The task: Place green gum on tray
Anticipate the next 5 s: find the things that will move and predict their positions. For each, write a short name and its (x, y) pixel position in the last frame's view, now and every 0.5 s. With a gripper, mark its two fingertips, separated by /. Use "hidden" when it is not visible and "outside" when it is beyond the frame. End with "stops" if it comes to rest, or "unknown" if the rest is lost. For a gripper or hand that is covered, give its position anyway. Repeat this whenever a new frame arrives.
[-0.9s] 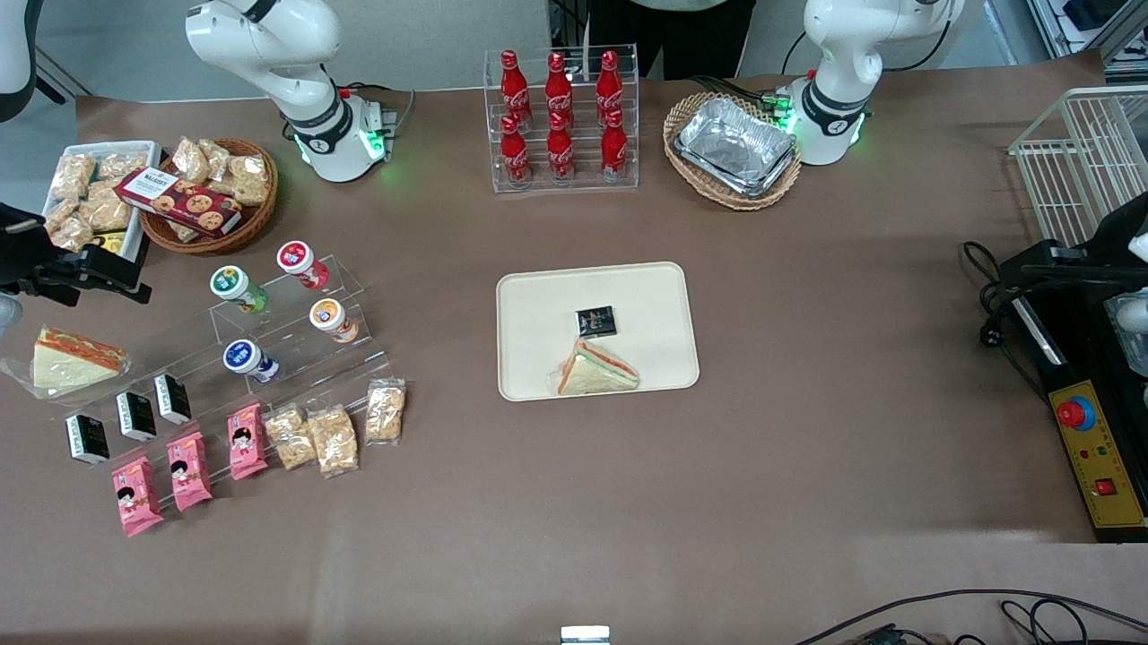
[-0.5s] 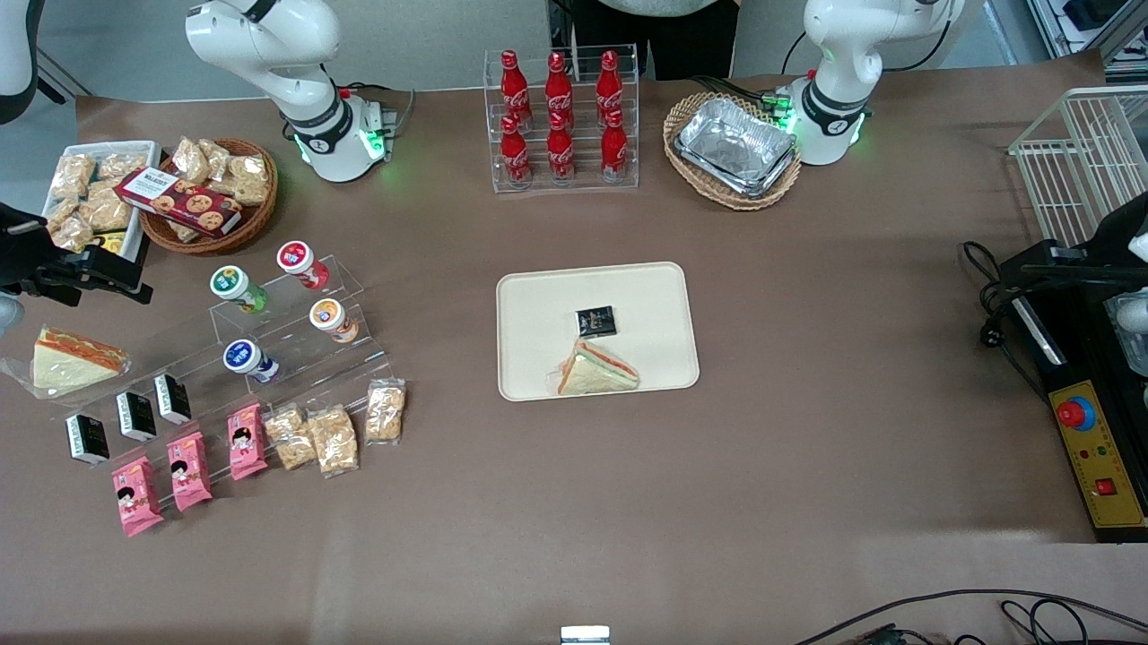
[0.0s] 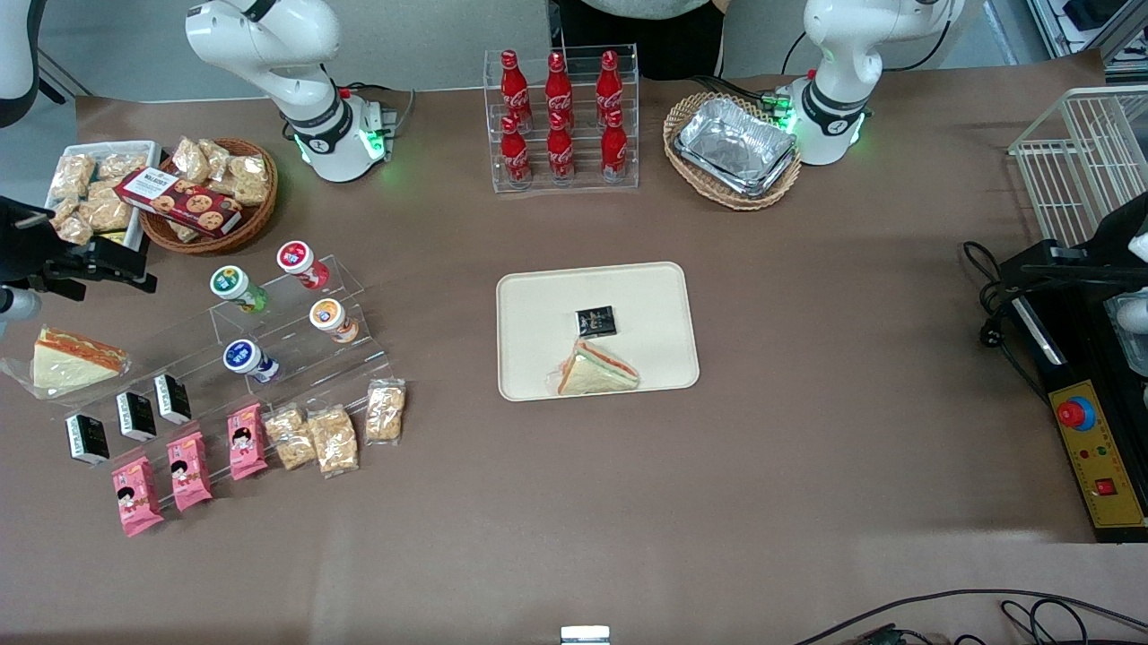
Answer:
green gum bottle: (237, 288) (237, 288) (237, 288) (237, 288) (237, 288) (237, 288) (237, 288) (237, 288) (237, 288) (238, 291) (211, 274)
gripper: (90, 293)/(154, 286) (81, 245)/(145, 237) (93, 226)/(154, 219) (107, 240)/(167, 233) (153, 263)/(207, 257) (182, 278)/(232, 274) (192, 282)/(241, 278) (202, 280)/(250, 277) (216, 283)/(257, 280) (221, 289)/(251, 287) (201, 275)/(233, 273)

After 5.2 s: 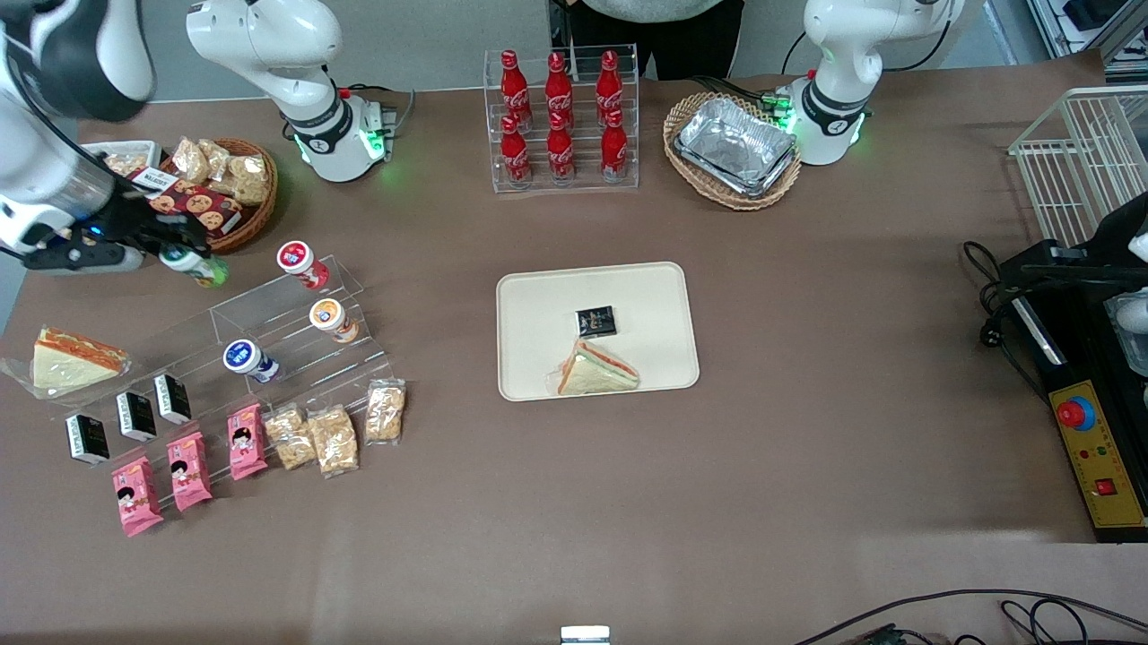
green gum bottle: (194, 263) (268, 252) (405, 277) (495, 301) (513, 303) stops
gripper: (173, 255)/(207, 253) (233, 241)/(270, 241) (387, 266)/(421, 269) (483, 293)/(512, 294) (498, 301)/(526, 302) (506, 297)/(534, 298) (500, 296)/(545, 298) (456, 292)/(508, 298) (335, 335)/(394, 342) (137, 337)/(204, 342) (42, 310)/(112, 318)

